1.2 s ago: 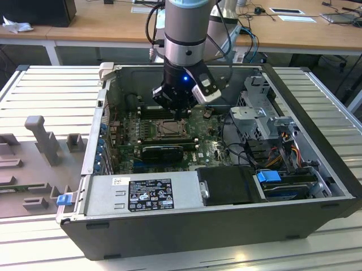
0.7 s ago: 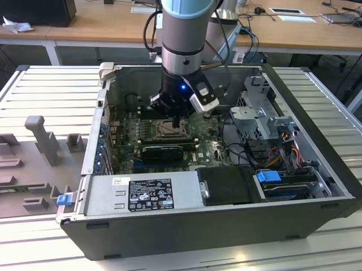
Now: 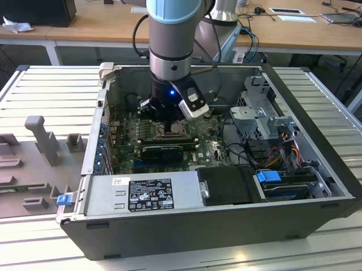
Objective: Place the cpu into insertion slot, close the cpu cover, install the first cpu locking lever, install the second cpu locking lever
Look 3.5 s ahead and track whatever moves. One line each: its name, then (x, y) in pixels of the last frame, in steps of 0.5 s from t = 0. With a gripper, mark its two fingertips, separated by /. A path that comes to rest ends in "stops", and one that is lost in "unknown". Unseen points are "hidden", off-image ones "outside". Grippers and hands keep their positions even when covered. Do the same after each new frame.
gripper: (168, 131)/(168, 131) (164, 132)/(164, 132) (163, 136)/(163, 136) (159, 136)/(159, 136) (158, 137)/(158, 137) (156, 138)/(156, 138) (156, 138)/(155, 138) (156, 134)/(155, 134)

